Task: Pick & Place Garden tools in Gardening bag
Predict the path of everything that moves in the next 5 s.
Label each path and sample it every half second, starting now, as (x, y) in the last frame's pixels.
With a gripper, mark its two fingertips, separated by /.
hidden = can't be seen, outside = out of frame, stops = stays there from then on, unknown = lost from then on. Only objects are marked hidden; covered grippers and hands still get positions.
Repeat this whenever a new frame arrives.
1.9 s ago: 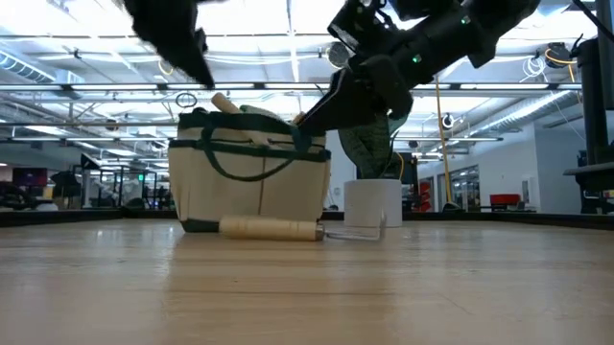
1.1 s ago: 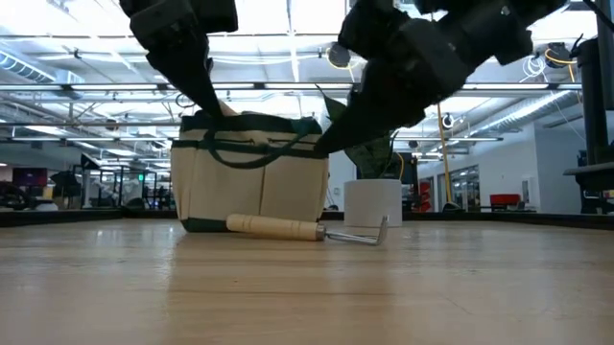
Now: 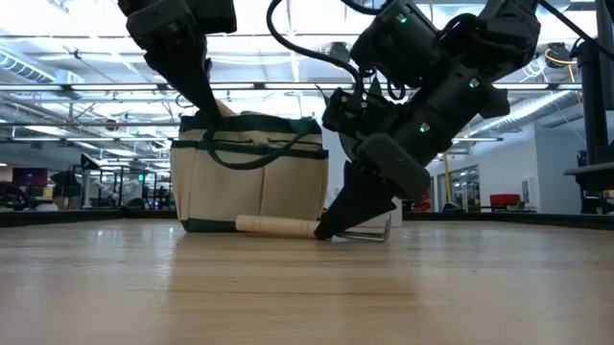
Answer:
wooden-handled hand rake: (310, 227) (306, 220) (315, 141) (323, 44) (304, 71) (290, 106) (276, 118) hidden hidden hidden hidden
robot's left gripper: (220, 119)/(219, 117) (220, 119)/(218, 117) (216, 120)/(215, 118) (222, 107)/(219, 107) (216, 59)/(215, 56) (214, 123)/(218, 120) (220, 145)/(222, 141) (217, 126)/(218, 121) (206, 145)/(209, 143) (222, 142)/(222, 142) (222, 143)/(222, 143)
robot's right gripper: (335, 245)/(335, 241) (328, 241)/(327, 239) (330, 161)/(328, 161) (324, 10)/(325, 11) (311, 77)/(310, 73) (306, 102)/(302, 96) (293, 113)/(288, 107) (289, 126)/(284, 121) (289, 126)/(283, 120) (281, 127)/(270, 111) (304, 117)/(295, 99)

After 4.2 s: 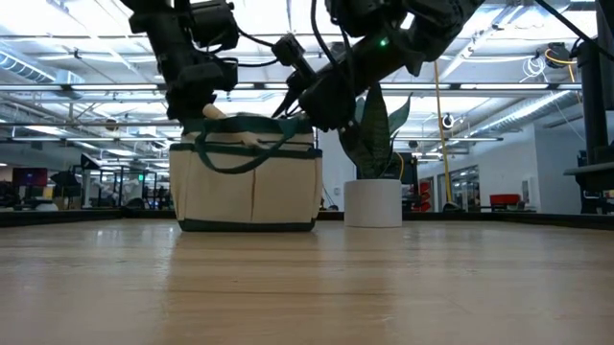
robot's left gripper: (210, 148)/(211, 147) (222, 143)/(222, 142) (222, 143)/(222, 143) (229, 138)/(229, 138) (232, 134)/(233, 132) (231, 119)/(233, 115) (284, 82)/(286, 76) (302, 124)/(307, 122) (289, 131)/(293, 131) (286, 134)/(288, 134) (287, 126)/(288, 126)
robot's right gripper: (285, 128)/(277, 118) (290, 116)/(280, 98) (305, 115)/(298, 98) (310, 128)/(306, 113) (317, 136)/(314, 123) (324, 142)/(322, 130) (316, 128)/(310, 114) (316, 137)/(311, 120) (304, 126)/(299, 111) (304, 130)/(300, 115) (306, 134)/(302, 120)

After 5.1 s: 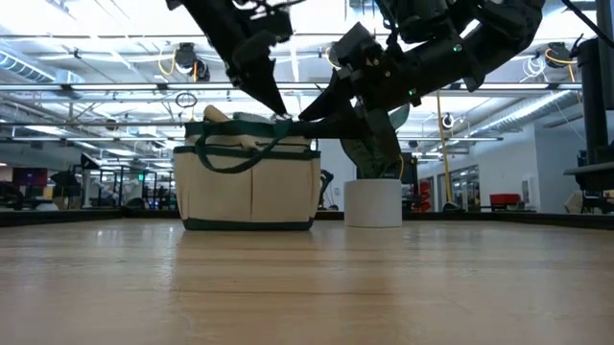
wooden-handled hand rake: (274, 129) (270, 120) (265, 117) (263, 121) hidden hidden hidden hidden hidden hidden hidden
robot's left gripper: (284, 117)/(285, 117) (272, 100)/(272, 100) (267, 100)/(267, 99) (260, 117)/(260, 116) (264, 130)/(261, 127) (254, 91)/(250, 85) (194, 36)/(193, 32) (150, 20)/(148, 15) (130, 28)/(125, 22) (151, 56)/(146, 51) (155, 85)/(151, 81)
robot's right gripper: (306, 134)/(302, 121) (304, 130)/(301, 116) (302, 125)/(300, 111) (301, 120)/(299, 106) (298, 111)/(298, 97) (296, 108)/(299, 99) (334, 18)/(337, 22) outside/(399, 2) (451, 17)/(444, 30) (474, 35)/(466, 48) (482, 65)/(472, 75)

